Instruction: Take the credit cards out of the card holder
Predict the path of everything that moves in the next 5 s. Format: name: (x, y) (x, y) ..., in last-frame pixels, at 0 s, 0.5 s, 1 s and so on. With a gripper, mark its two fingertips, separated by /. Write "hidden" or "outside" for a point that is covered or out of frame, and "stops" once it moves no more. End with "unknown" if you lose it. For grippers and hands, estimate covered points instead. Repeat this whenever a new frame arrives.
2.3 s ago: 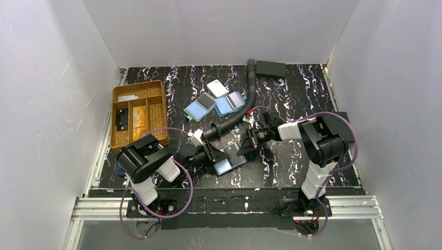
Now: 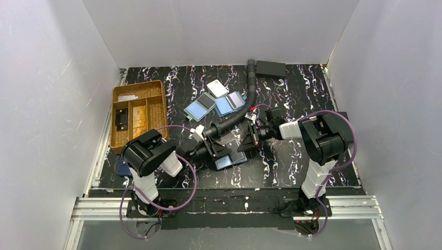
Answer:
black card holder with clear bluish sleeves: (231, 157) (230, 156) (228, 158) (225, 159) (223, 161) (225, 163) (225, 164) (226, 163) (229, 160) stops
black credit card: (235, 153) (234, 153) (232, 155) (230, 158) (230, 161) (232, 164) (229, 165) (224, 163) (219, 160) (222, 151) (229, 143)
left gripper: (230, 151)/(227, 154) (228, 152)/(225, 156) (225, 157)/(222, 159) (223, 158)/(221, 161) (224, 160)/(222, 163) (226, 162)/(224, 165) (223, 163)/(222, 166) (218, 162)/(217, 165) (214, 160)/(213, 163) (217, 150)/(215, 153) (225, 143)/(223, 146)

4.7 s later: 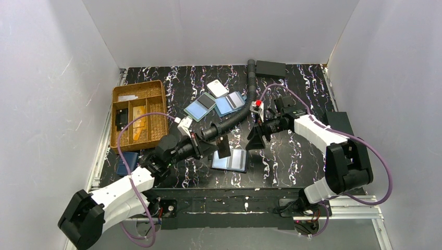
black credit card: (223, 146) (234, 141) (237, 141) (240, 141) (242, 137) (239, 137) (213, 134) (157, 121) (137, 120) (126, 121) (122, 118)
left gripper: (218, 146)/(217, 148) (229, 141)/(227, 144) (233, 144)/(231, 146) (236, 145)/(234, 148) (240, 144)/(237, 147) (237, 142)/(234, 145) (210, 137)/(209, 141) (157, 124)/(155, 127) (139, 123)/(136, 125) (128, 124)/(125, 126) (124, 118)/(119, 120)
right gripper: (246, 148)/(249, 150) (239, 143)/(242, 146) (239, 140)/(242, 142) (240, 136)/(243, 139) (242, 133)/(244, 135) (242, 132)/(244, 135) (245, 131)/(248, 134) (251, 133)/(254, 136) stops

